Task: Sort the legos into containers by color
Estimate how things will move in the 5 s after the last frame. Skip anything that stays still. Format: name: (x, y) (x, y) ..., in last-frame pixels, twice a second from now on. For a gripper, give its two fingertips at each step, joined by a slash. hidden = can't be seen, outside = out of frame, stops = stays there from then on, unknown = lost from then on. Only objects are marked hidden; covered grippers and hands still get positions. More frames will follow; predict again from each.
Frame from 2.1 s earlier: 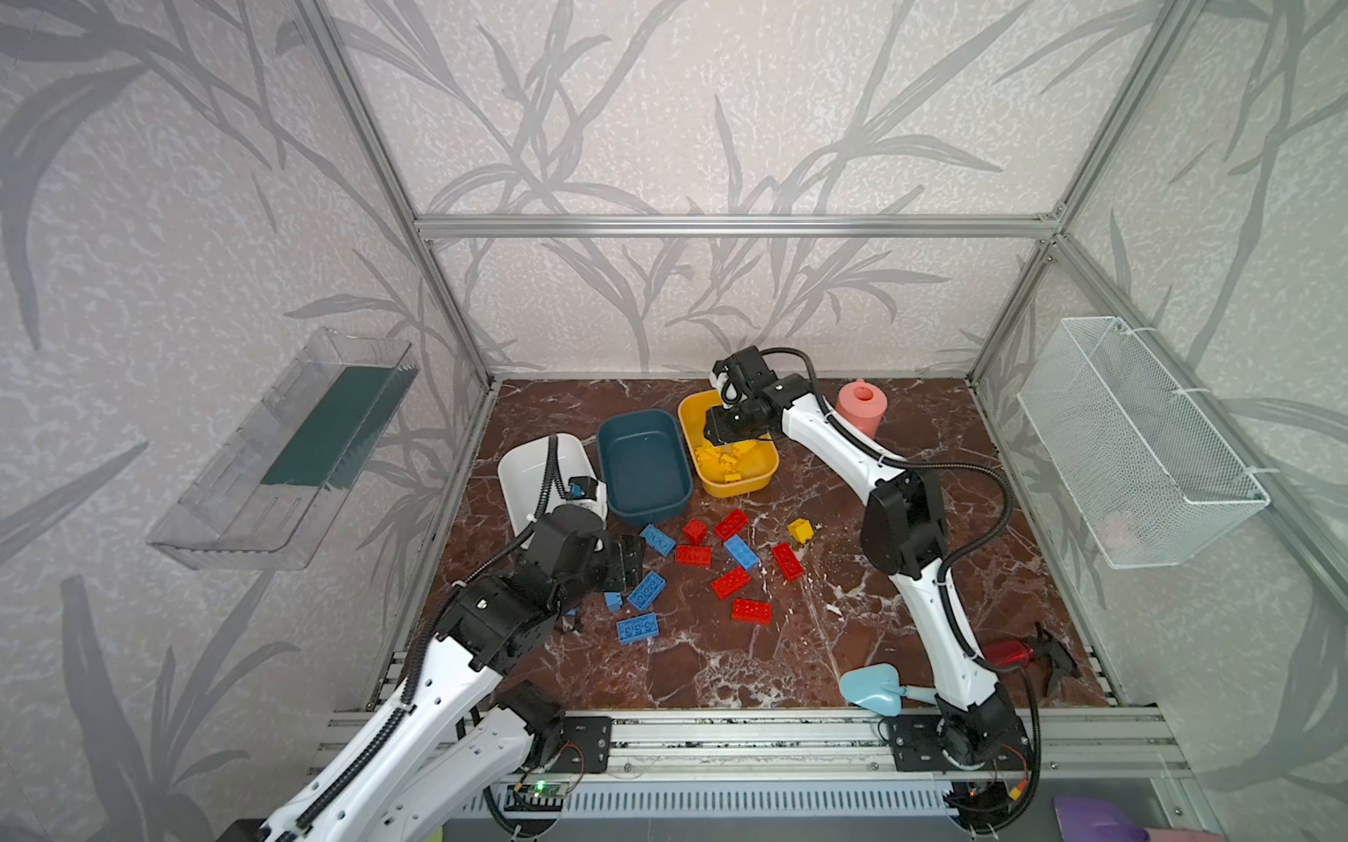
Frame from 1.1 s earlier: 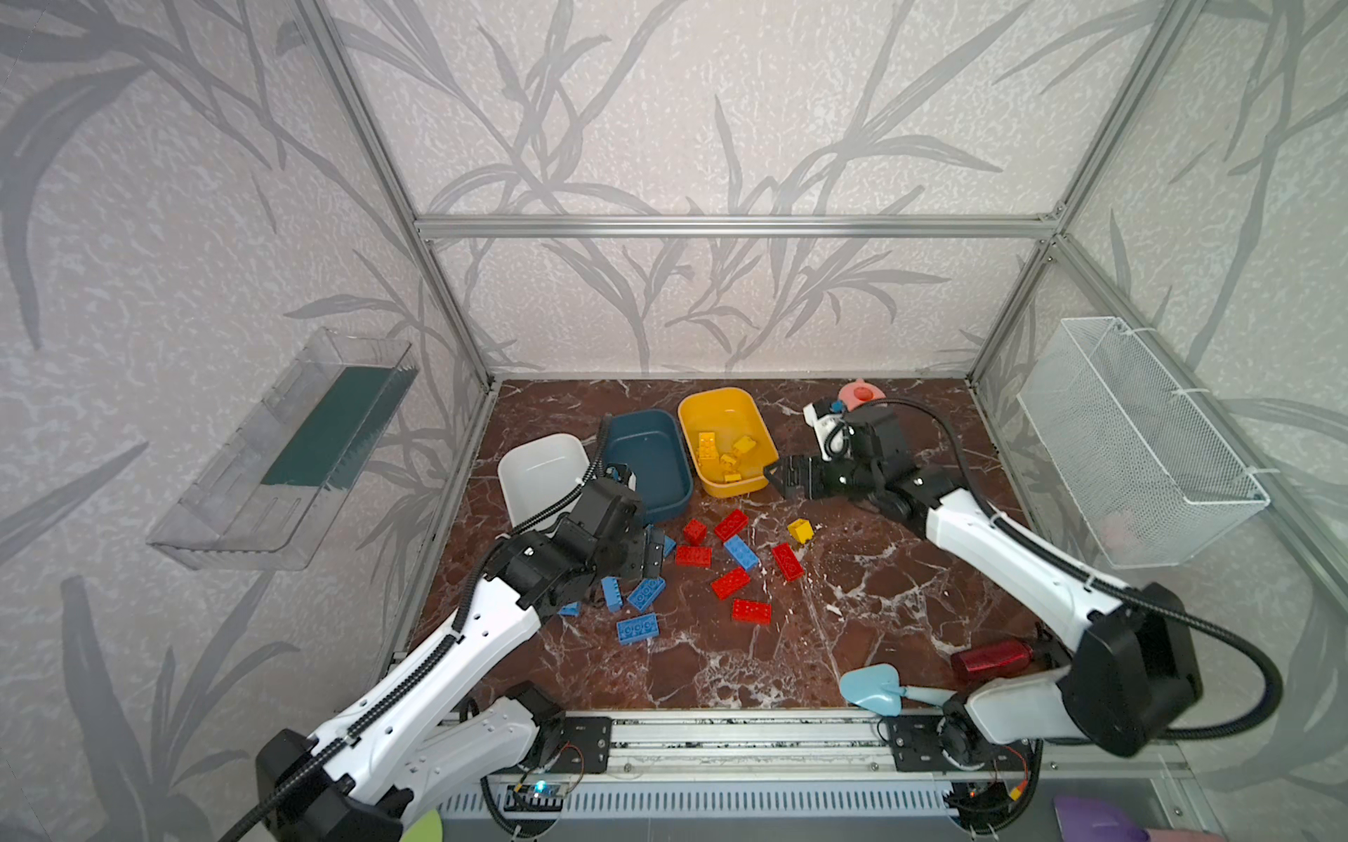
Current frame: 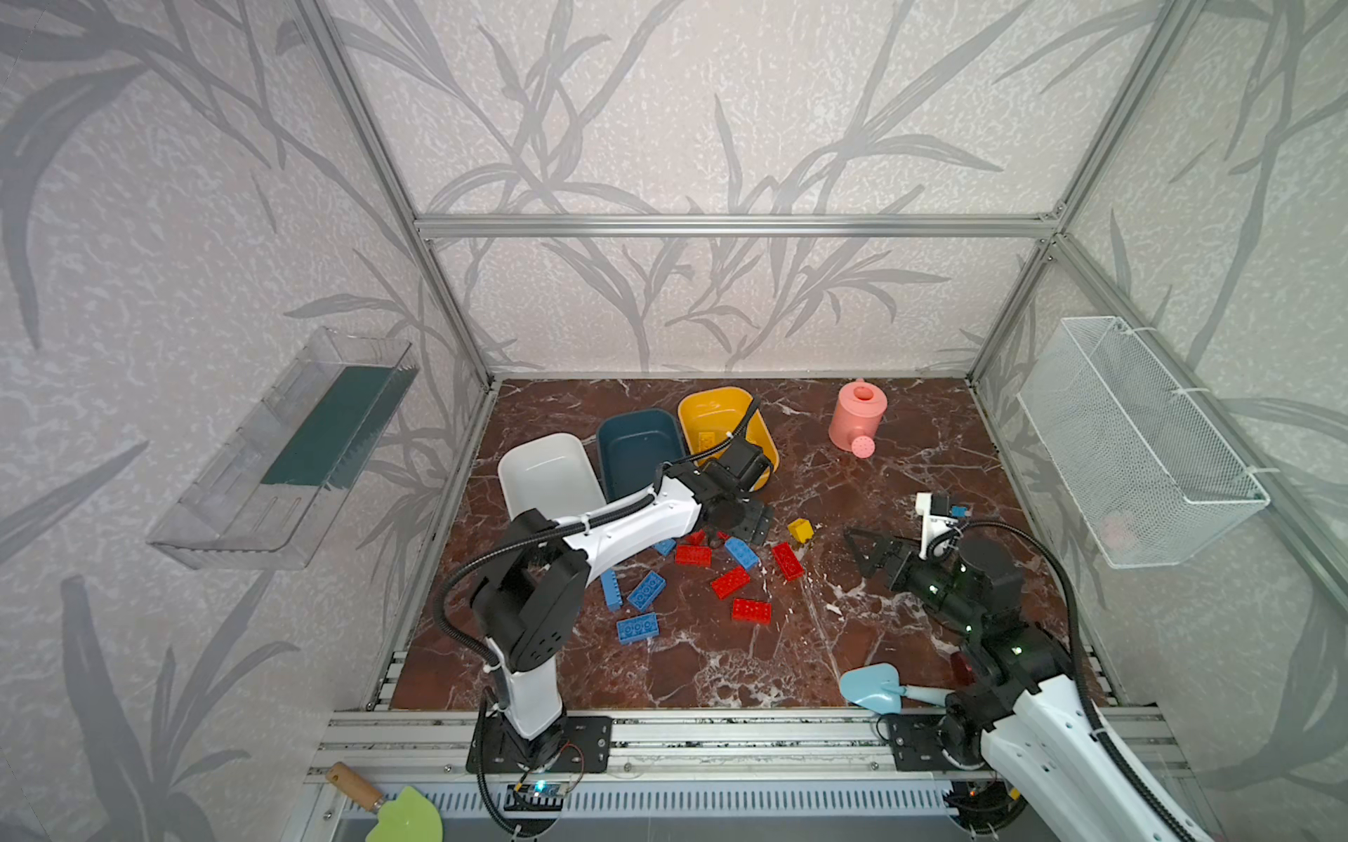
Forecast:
small yellow lego brick: (800, 530) (800, 530) hidden hidden hidden hidden hidden hidden hidden hidden (750, 459)
robot's left gripper: (722, 509)/(764, 526) (764, 509)/(805, 528) (780, 520)/(819, 540) (787, 526)/(816, 542) (794, 528)/(812, 538) (798, 515)/(815, 524) (782, 481)/(800, 489) (752, 437)/(770, 441) (738, 433)/(757, 437) (726, 438)/(757, 444) (696, 436)/(733, 440)
robot's right gripper: (845, 532)/(880, 538) (845, 541)/(880, 547) (845, 543)/(881, 549) (845, 543)/(881, 548) (845, 545)/(880, 550) (846, 544)/(882, 549) (846, 545)/(882, 551) (845, 546)/(881, 552) (844, 546)/(880, 551) (840, 548)/(875, 553) (809, 548)/(847, 546)

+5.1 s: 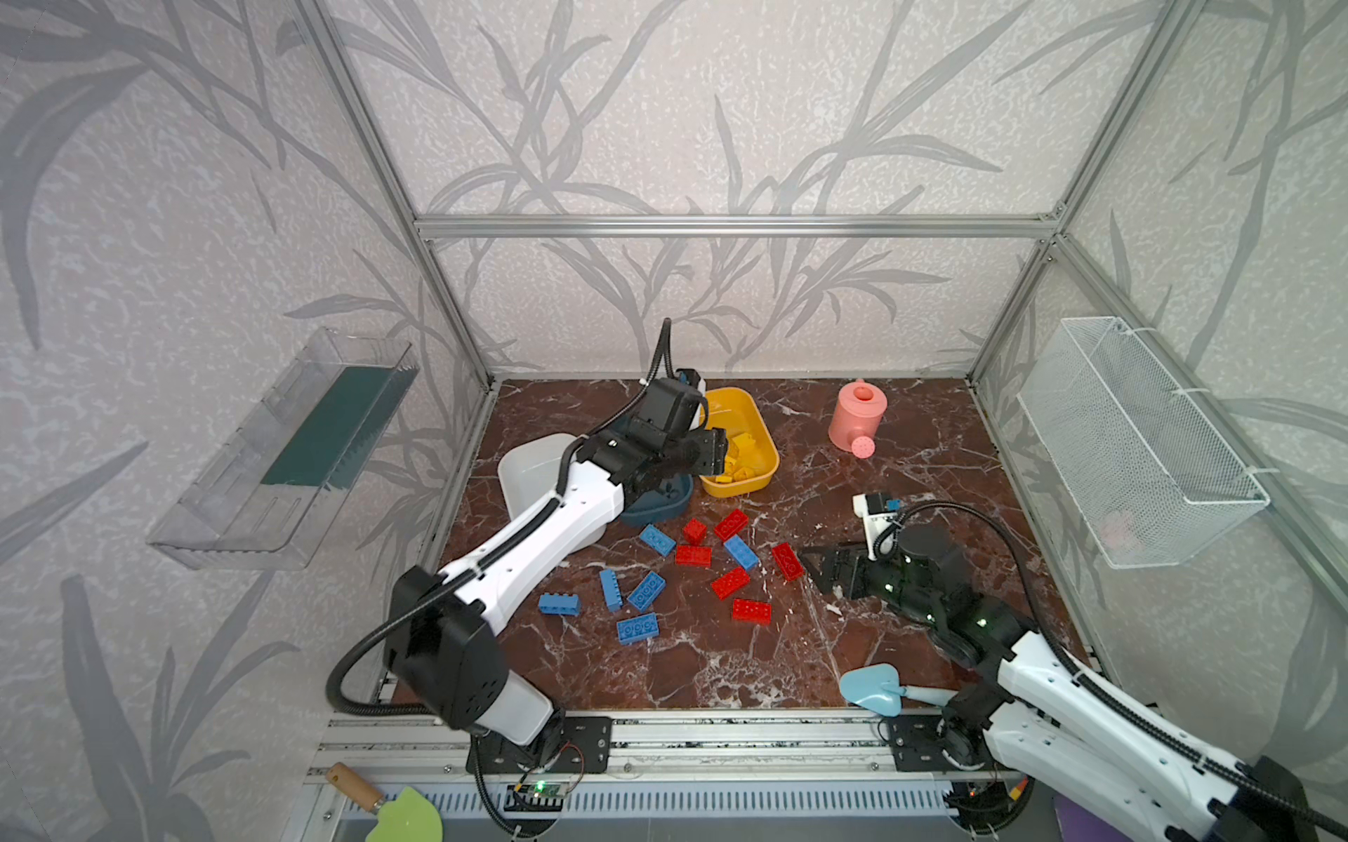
long red lego brick: (786, 560) (786, 560) (786, 560) (786, 560) (786, 560) hidden hidden (754, 520) (693, 498) (646, 469) (635, 465)
robot's left gripper: (689, 440)/(727, 444) (614, 496)/(658, 500) (587, 537)/(632, 542) (588, 539)/(633, 545) (589, 539)/(634, 546) (590, 540)/(635, 546) (589, 540)/(634, 546) (588, 539)/(633, 546) (553, 537)/(601, 540) (559, 537)/(606, 539) (566, 537)/(614, 541)
robot's right gripper: (800, 551)/(839, 546) (774, 556)/(817, 542) (801, 540)/(835, 532) (791, 552)/(826, 542) (770, 563)/(810, 548) (780, 565)/(800, 556) (783, 559)/(799, 553) (754, 529)/(769, 521) (692, 505)/(706, 498) (642, 475)/(656, 468) (628, 467)/(651, 456)

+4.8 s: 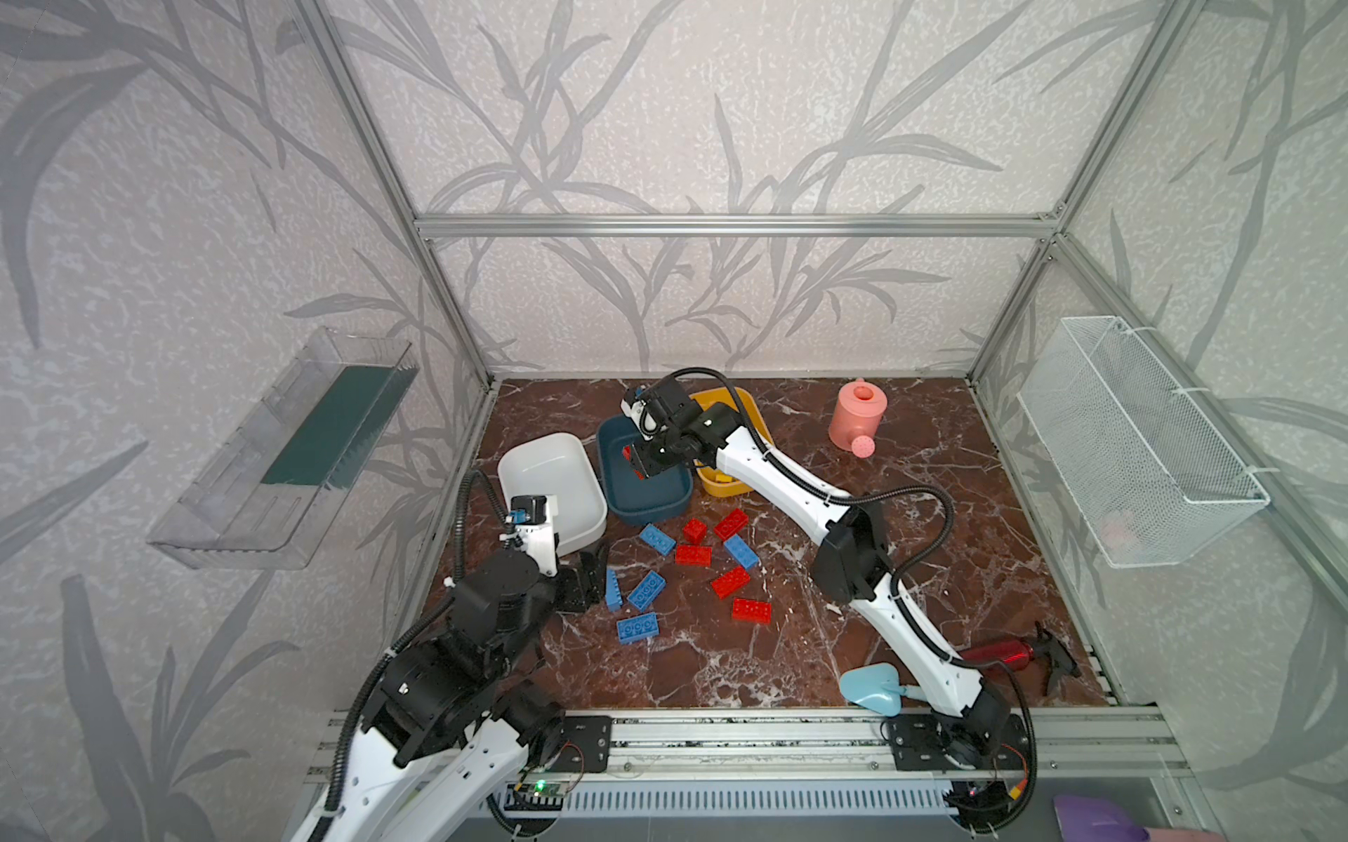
long red lego brick: (630, 455) (647, 484) (647, 484) hidden hidden hidden hidden (647, 484) stops
small red lego brick: (695, 530) (695, 530) (695, 530) hidden hidden hidden hidden hidden (668, 480) stops
robot's left gripper: (562, 537)/(610, 540) (572, 531)/(622, 538) (598, 521)/(647, 534) (661, 519)/(701, 530) (681, 524)/(711, 533) (694, 526)/(709, 531) (694, 493)/(709, 497) (656, 456)/(670, 457) (639, 458)/(672, 460) (604, 476)/(647, 474) (561, 535)/(608, 534)
robot's right gripper: (628, 464)/(645, 456) (626, 466)/(658, 451) (731, 485)/(773, 464) (784, 565)/(823, 551) (778, 557)/(814, 544) (779, 556)/(815, 542) (777, 558)/(813, 545) (775, 561)/(810, 548) (745, 577)/(776, 551) (704, 575)/(726, 538) (687, 582)/(705, 544)

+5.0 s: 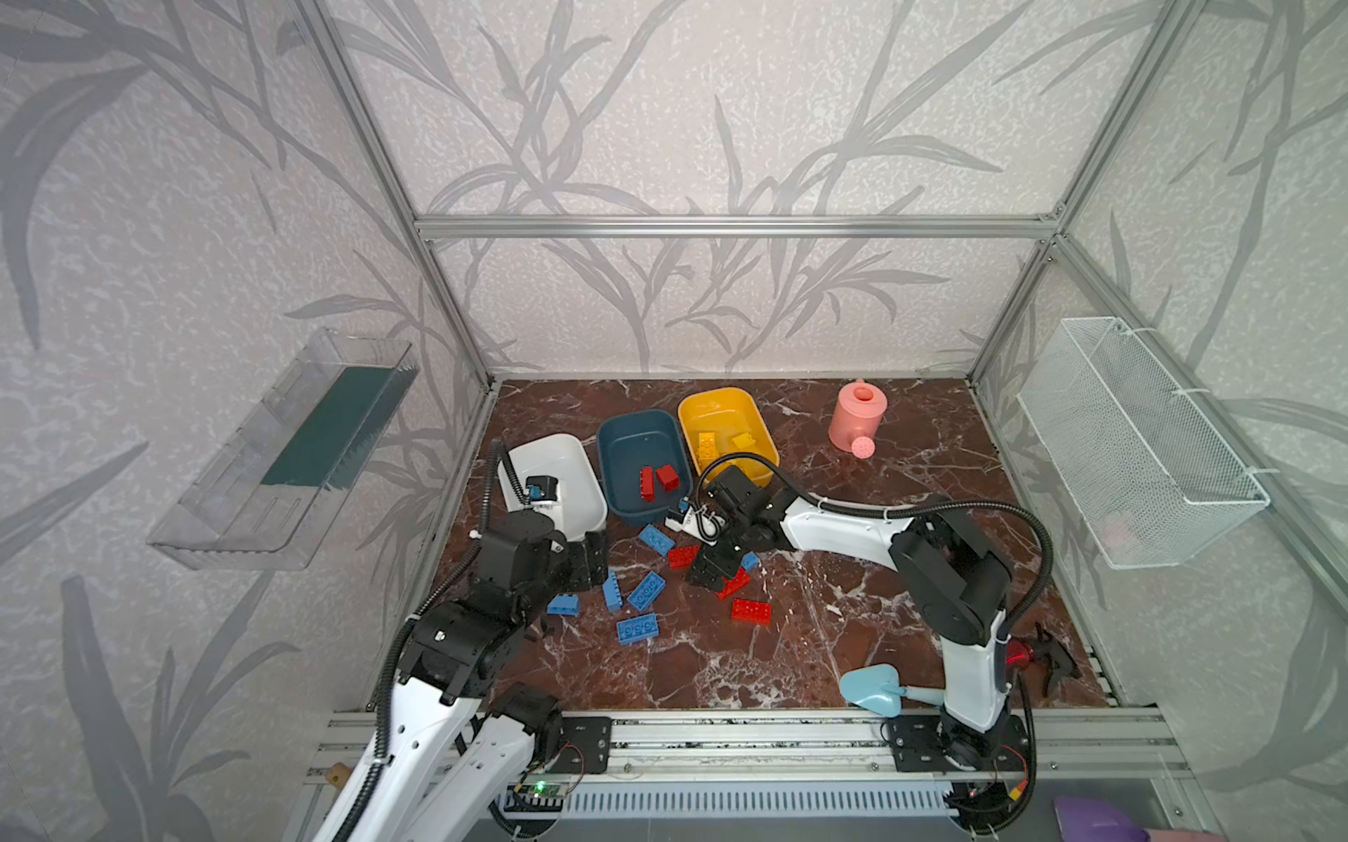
long red lego brick: (685, 556) (680, 554) (678, 558) (676, 535) hidden hidden hidden hidden (626, 482) stops
robot's left gripper: (561, 535)/(608, 534) (563, 535)/(610, 535) (564, 535)/(611, 535) (562, 534)/(609, 534) (556, 534)/(604, 534) (571, 535)/(616, 536) (655, 557)/(696, 571) (695, 576)/(727, 595) (710, 575)/(735, 592) (721, 576)/(734, 585) (701, 532)/(716, 540)
robot's right gripper: (687, 582)/(705, 544) (683, 573)/(699, 533) (684, 572)/(689, 556) (685, 556)/(691, 539) (642, 477)/(652, 463) (631, 472)/(653, 450) (723, 448)/(751, 435) (814, 510)/(838, 513) (824, 514)/(850, 514) (825, 513)/(850, 514) (810, 528)/(836, 524)

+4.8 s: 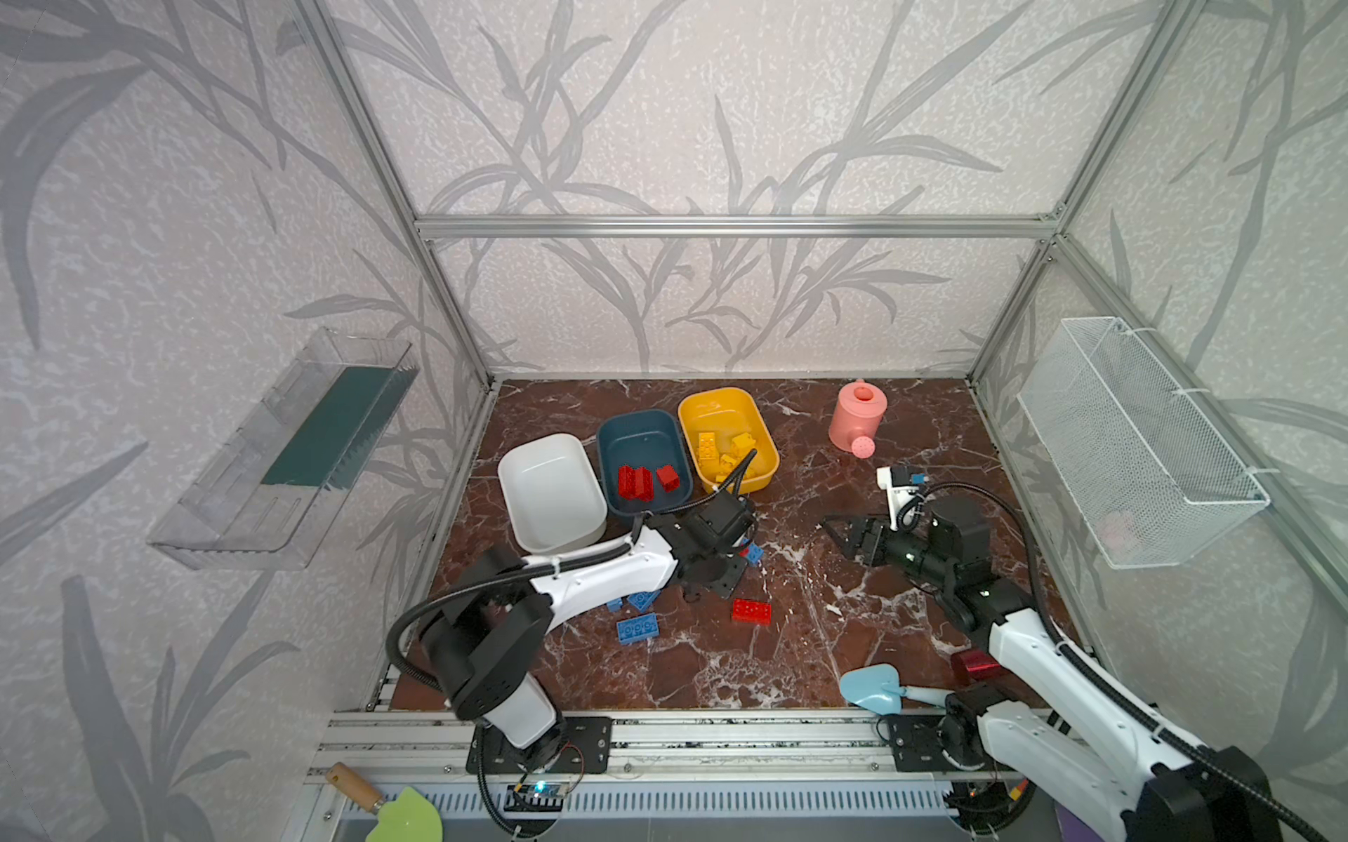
long red lego brick: (750, 610) (750, 610) (750, 610) (750, 610) (750, 610) (750, 610) (749, 609) (748, 608) (719, 563) (664, 485) (634, 463)
robot's left gripper: (720, 564)/(734, 573) (635, 481)/(651, 482) (636, 450)/(651, 450) (628, 460)/(657, 459) (608, 479)/(645, 478) (588, 535)/(627, 537) (589, 538)/(628, 539) (589, 538)/(628, 539) (586, 536)/(625, 538) (567, 533)/(608, 533) (564, 534)/(606, 533)
robot's right gripper: (821, 519)/(846, 518) (792, 544)/(819, 534) (785, 551)/(812, 539) (775, 563)/(806, 547) (731, 596)/(762, 561) (726, 611)/(752, 575) (733, 637)/(756, 601) (748, 622)/(758, 608) (721, 575)/(732, 561) (656, 495)/(668, 484) (629, 473)/(648, 459)

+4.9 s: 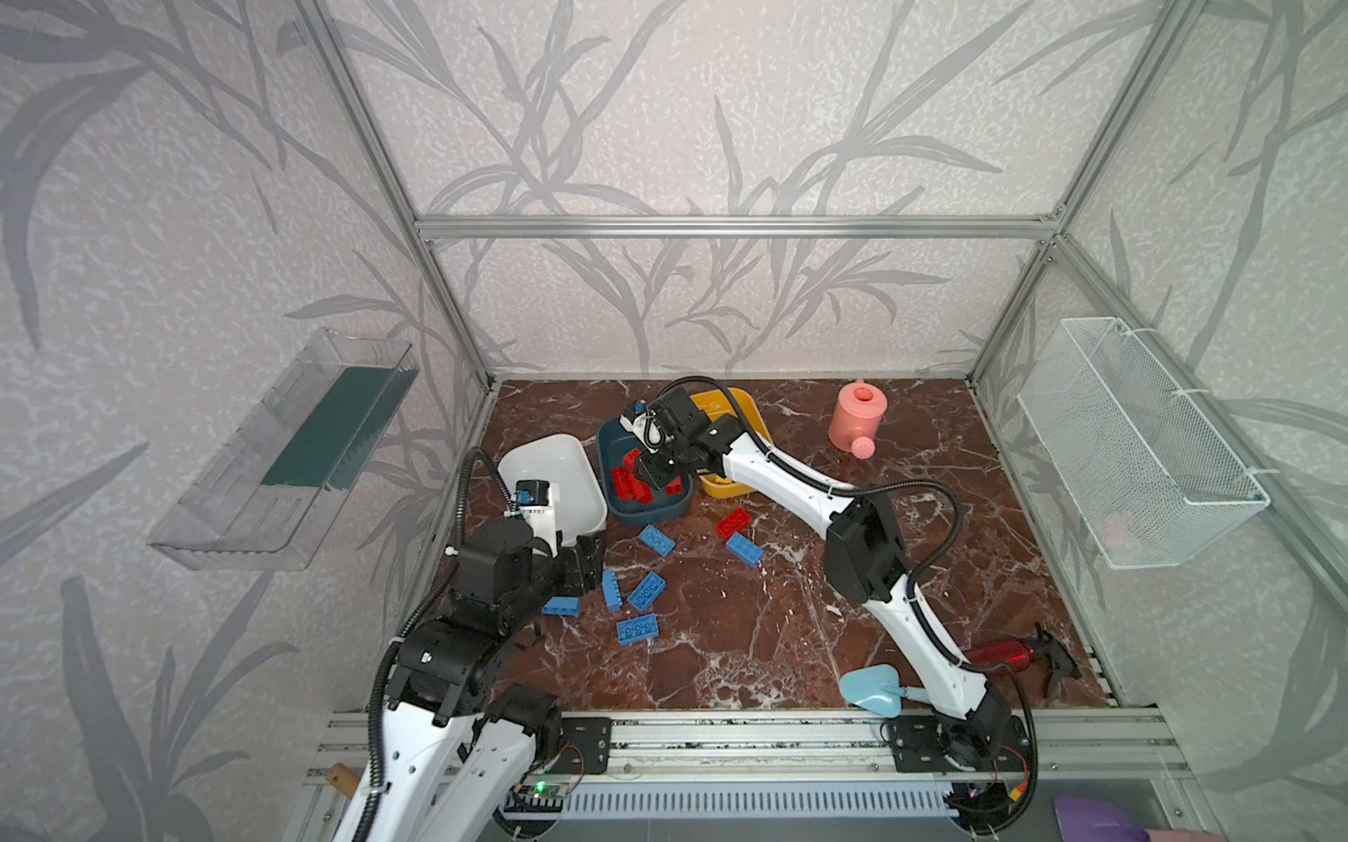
long red lego brick: (733, 522) (733, 522) hidden hidden hidden hidden hidden hidden (655, 478) stops
robot's left gripper: (564, 534)/(606, 534) (577, 532)/(617, 533) (645, 524)/(683, 532) (701, 515)/(734, 529) (719, 512)/(748, 525) (729, 518)/(744, 525) (723, 494)/(737, 499) (652, 449)/(667, 449) (647, 456)/(674, 456) (628, 450)/(664, 449) (598, 522)/(636, 521)
robot's right gripper: (633, 474)/(646, 464) (637, 475)/(666, 455) (757, 498)/(792, 486) (810, 531)/(845, 518) (816, 547)/(847, 529) (814, 549)/(845, 530) (809, 549)/(840, 532) (797, 555)/(829, 543) (786, 566)/(821, 551) (742, 569)/(779, 541) (738, 570)/(768, 544)

